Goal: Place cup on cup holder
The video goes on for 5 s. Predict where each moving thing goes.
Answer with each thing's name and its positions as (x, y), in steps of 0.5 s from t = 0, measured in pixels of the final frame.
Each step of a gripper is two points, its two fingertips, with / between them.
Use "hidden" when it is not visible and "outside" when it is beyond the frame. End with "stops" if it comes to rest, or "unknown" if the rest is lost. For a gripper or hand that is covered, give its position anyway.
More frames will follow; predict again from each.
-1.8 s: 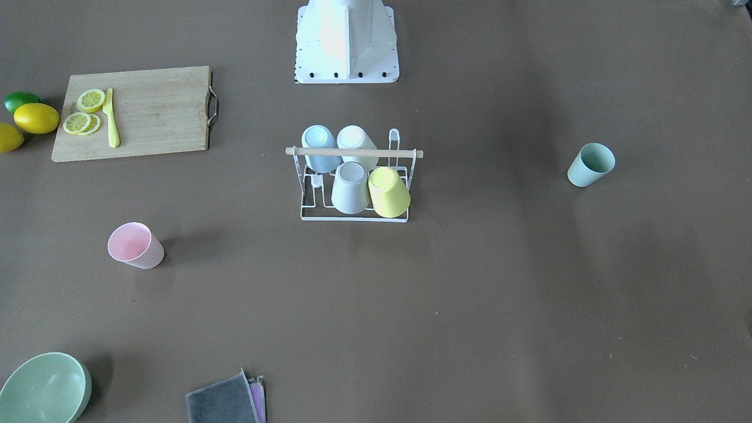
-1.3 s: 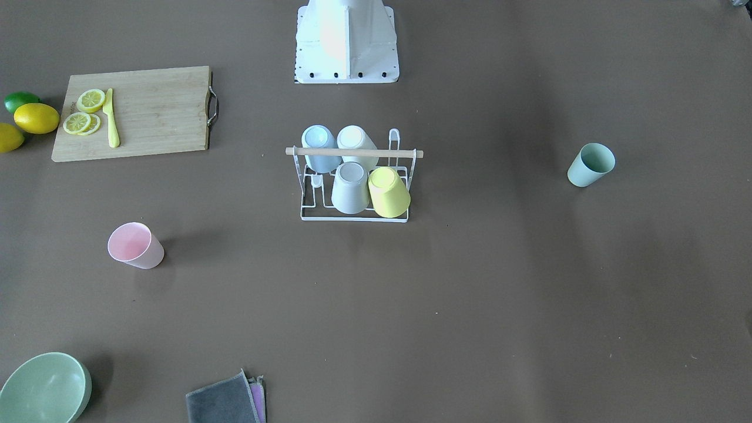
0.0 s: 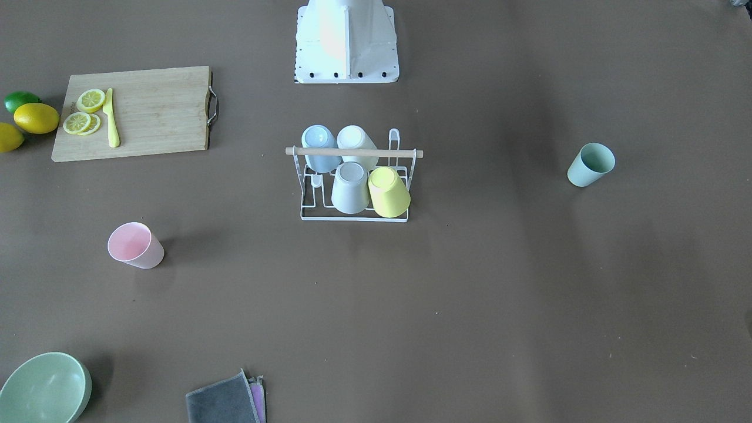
robot's left gripper: outside outside outside outside outside outside outside outside outside/(731, 168) (713, 183)/(664, 172) (687, 206)/(639, 195)
robot's right gripper: outside outside (15, 224)/outside (35, 230)/outside (67, 229)/(10, 259) (108, 234)/(57, 267) (142, 243)/(97, 278) (172, 243)/(133, 279) (180, 239)/(150, 276) (176, 235)/(153, 274) (168, 233)/(148, 273)

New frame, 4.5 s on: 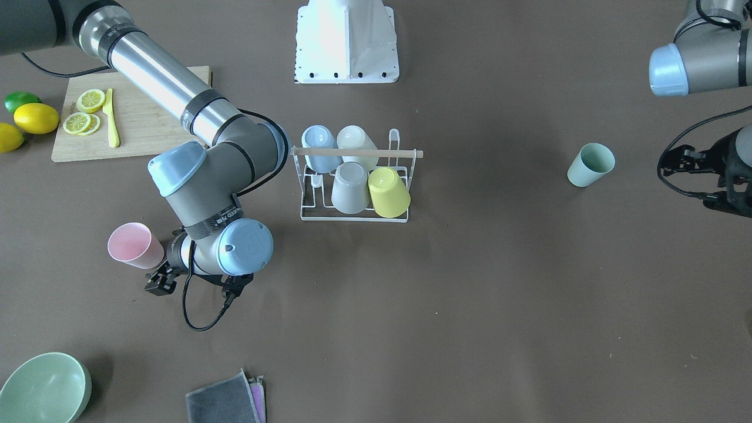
pink cup: (136, 246) (136, 246) (136, 246) (133, 245) (128, 244) (123, 242) (120, 243) (118, 243) (116, 243) (117, 243) (111, 246)
robot's left gripper: (718, 182)/(668, 172) (688, 204)/(640, 193) (664, 203)/(618, 195) (646, 198)/(603, 190) (629, 196)/(589, 189) (621, 195)/(581, 189) (612, 189)/(572, 185) (606, 185)/(567, 181) (605, 182)/(567, 176) stops
robot's right gripper: (176, 235)/(153, 274) (169, 233)/(148, 273) (160, 232)/(141, 272) (152, 232)/(134, 271) (146, 230)/(128, 269) (143, 230)/(125, 269) (141, 230)/(122, 269) (139, 230)/(121, 269) (136, 231)/(117, 270) (134, 235)/(120, 264) (130, 237)/(116, 266)

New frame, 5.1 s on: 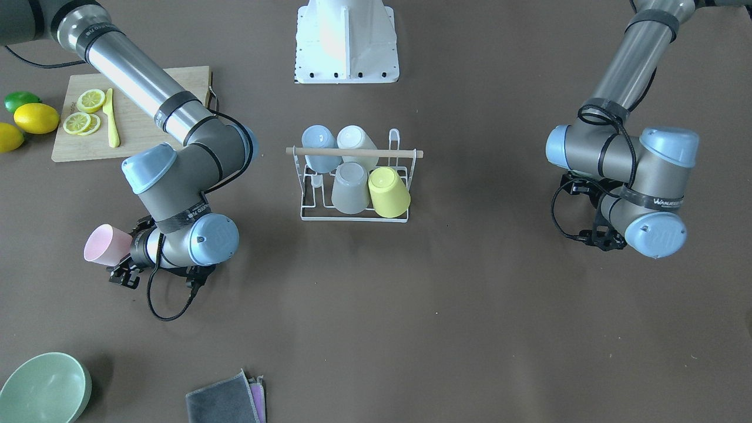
pink cup: (109, 247) (77, 248) (46, 248) (14, 249) (6, 244) (18, 244) (45, 250) (71, 255) (76, 254) (75, 244) (64, 223)
robot's left gripper: (607, 178)/(569, 173) (605, 178)/(567, 174) (604, 178)/(566, 174) (602, 177)/(564, 174) (598, 177)/(561, 173) (598, 176)/(560, 172) (598, 174)/(562, 171) (594, 172)/(567, 170) (601, 167)/(574, 164) (632, 172)/(602, 165) (637, 189)/(606, 176)
robot's right gripper: (127, 239)/(113, 267) (116, 237)/(101, 267) (71, 239)/(48, 270) (16, 241)/outside (15, 225)/outside (42, 231)/(8, 261) (73, 236)/(44, 268) (99, 245)/(76, 279) (113, 248)/(93, 284) (107, 237)/(89, 276) (100, 213)/(82, 254)

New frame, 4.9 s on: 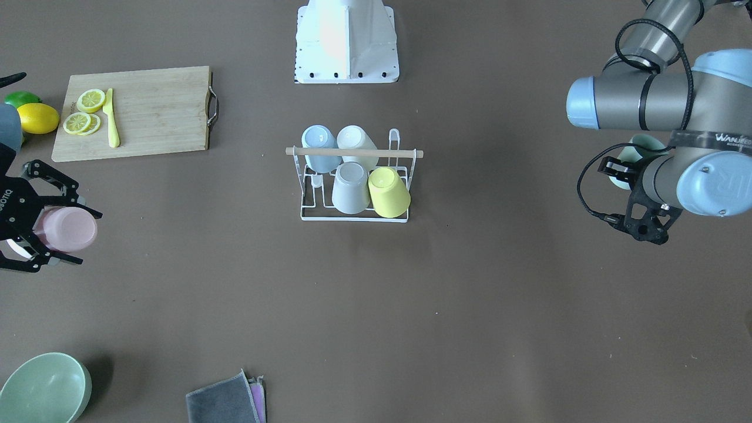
pink cup: (65, 228) (64, 210) (80, 199) (129, 185) (199, 163) (269, 140) (289, 144) (308, 147) (321, 153) (324, 161) (322, 165)
mint green cup: (637, 161) (622, 193) (596, 209) (556, 197) (510, 166) (463, 134) (437, 118) (412, 102) (396, 101) (394, 112) (394, 117)
robot's left gripper: (639, 181)/(608, 170) (630, 218)/(600, 201) (604, 235)/(573, 213) (565, 229)/(533, 201) (521, 198)/(489, 167) (468, 153)/(438, 124) (434, 118)/(403, 93) (409, 102)/(380, 80) (402, 112)/(373, 92) (398, 122)/(370, 103) (399, 127)/(371, 108)
robot's right gripper: (101, 219)/(83, 260) (104, 197)/(84, 239) (119, 191)/(91, 234) (173, 183)/(144, 227) (237, 157)/(214, 200) (302, 126)/(287, 168) (327, 123)/(315, 161) (342, 133)/(331, 167) (351, 144)/(340, 177) (353, 154)/(341, 187) (351, 158)/(339, 190)

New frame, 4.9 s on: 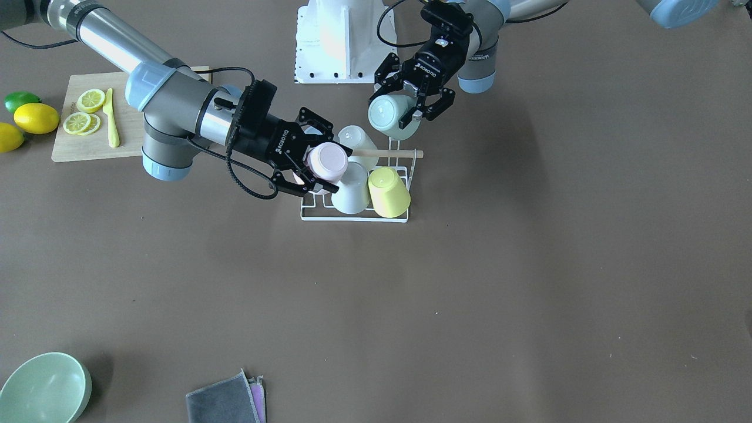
pink cup: (323, 165) (321, 167) (318, 169) (317, 169) (317, 169) (317, 173) (316, 187) stops
mint green cup: (394, 116) (394, 121) (395, 125) (394, 131) (394, 138) stops
robot's left gripper: (399, 126)/(371, 107) (398, 131)/(370, 112) (399, 135)/(371, 117) (399, 138)/(372, 120) (398, 139)/(372, 121) (409, 137)/(371, 112) (420, 122)/(378, 94) (470, 122)/(416, 96) (513, 186)/(458, 157) (560, 226)/(508, 195) (619, 227)/(567, 206)
robot's right gripper: (352, 157)/(339, 190) (349, 160)/(336, 192) (345, 162)/(332, 194) (345, 161)/(333, 194) (345, 161)/(332, 194) (345, 160)/(332, 193) (346, 159)/(333, 193) (345, 151)/(328, 196) (346, 151)/(329, 195) (346, 152)/(329, 196) (345, 160)/(327, 204)

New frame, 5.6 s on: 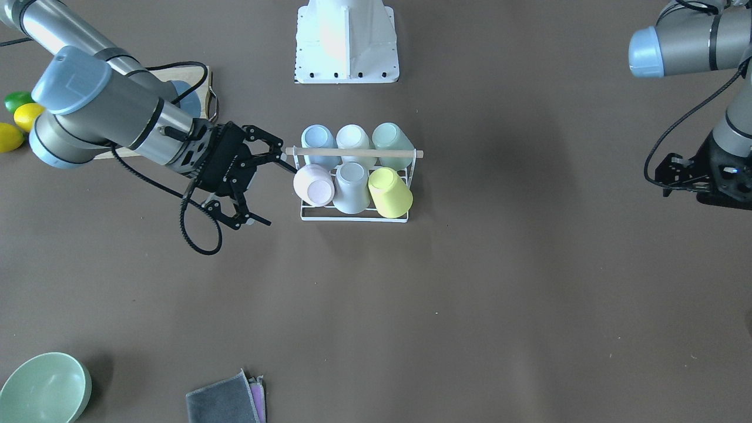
robot's left gripper: (724, 200)/(668, 193) outside outside outside outside outside outside outside stops
robot's right gripper: (294, 175)/(270, 222) (195, 207)/(159, 247) (106, 209)/(62, 237) outside outside outside outside stops

